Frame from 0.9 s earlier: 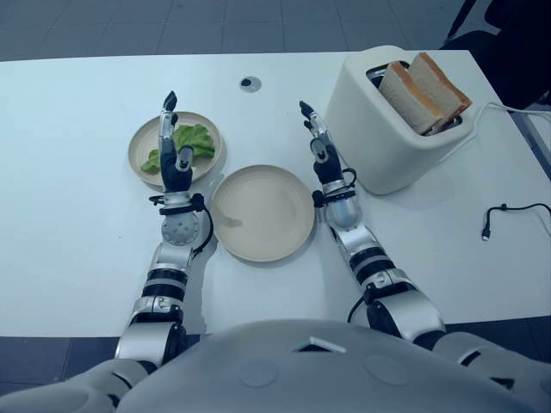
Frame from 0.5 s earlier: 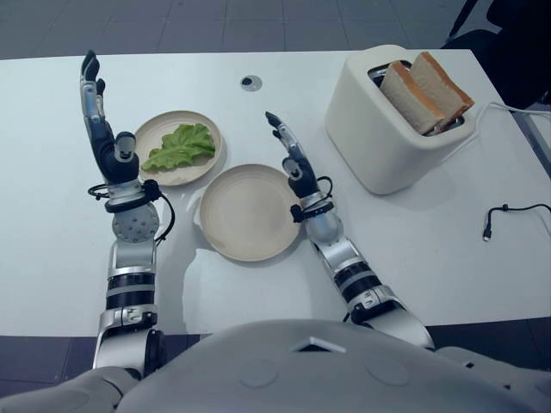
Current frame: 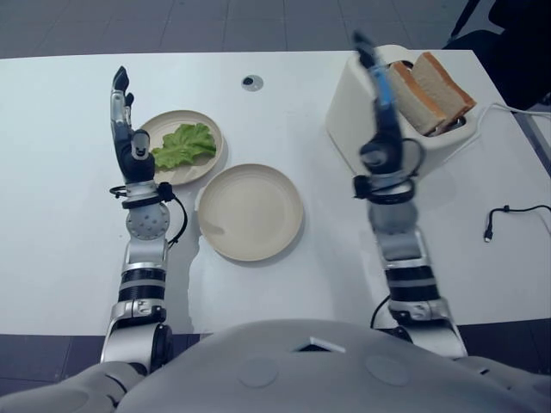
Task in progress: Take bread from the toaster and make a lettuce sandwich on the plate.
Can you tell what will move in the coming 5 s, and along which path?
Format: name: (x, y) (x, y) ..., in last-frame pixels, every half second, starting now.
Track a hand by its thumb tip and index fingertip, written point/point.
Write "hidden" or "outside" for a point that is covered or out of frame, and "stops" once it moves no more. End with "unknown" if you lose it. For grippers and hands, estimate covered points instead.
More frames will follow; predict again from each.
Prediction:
white bread slice: (430, 99) (430, 99) (430, 97) (416, 89) (279, 179) (243, 212) (247, 214) stops
green lettuce leaf: (181, 147) (181, 147) (181, 147) (181, 147) (181, 147) (181, 147) (181, 147) (168, 133) (253, 182) (244, 202) (241, 201)
left robot hand: (141, 133)/(122, 68) (170, 134)/(130, 61) (174, 139)/(133, 66) (170, 138)/(128, 68) (158, 132)/(111, 70) (187, 135)/(152, 89) (190, 160)/(164, 123) (164, 145)/(153, 105) (244, 194)/(254, 150) (251, 208)/(254, 162) (247, 203)/(254, 144)
right robot hand: (366, 155)/(356, 34) (451, 107)/(493, 62) (445, 103)/(471, 78) (431, 98)/(454, 76) (302, 168)/(309, 145) (259, 200)/(262, 179) (285, 191)/(281, 147) (284, 189)/(279, 141) (309, 167)/(307, 109) (396, 119)/(409, 46) (435, 116)/(467, 70)

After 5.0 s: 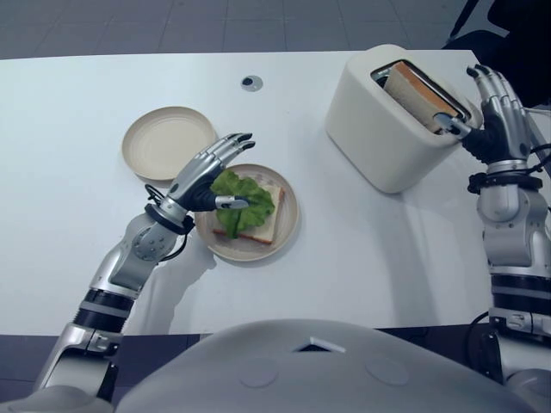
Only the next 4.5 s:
white bread slice: (249, 211) (249, 211) (249, 211) (249, 212) (250, 214) (250, 216) (250, 217) (254, 193) (260, 164) (266, 134)
white bread slice: (414, 106) (359, 131) (303, 157) (266, 178) (257, 192) (254, 196) (253, 195) (258, 173) (263, 146) (269, 118)
green lettuce leaf: (241, 201) (241, 202) (240, 202) (241, 202) (243, 201) (244, 202) (244, 202) (248, 180) (253, 151) (258, 123)
large beige plate: (247, 213) (247, 213) (247, 213) (248, 213) (249, 213) (250, 215) (250, 215) (254, 191) (259, 161) (264, 132)
left robot hand: (247, 203)/(254, 144) (188, 171)/(179, 97) (129, 140)/(104, 51) (131, 150)/(107, 65) (223, 225)/(228, 169) (235, 221)/(249, 163) (212, 263)/(222, 243) (196, 238)/(205, 214) (183, 192)/(190, 149) (170, 146)/(176, 85)
right robot hand: (435, 116)/(467, 70) (378, 131)/(401, 96) (322, 147)/(334, 122) (283, 162)/(290, 146) (273, 179)/(281, 166) (306, 158)/(312, 112) (332, 260)/(320, 241) (340, 246)/(325, 222) (345, 195)/(333, 154) (350, 144)/(340, 85)

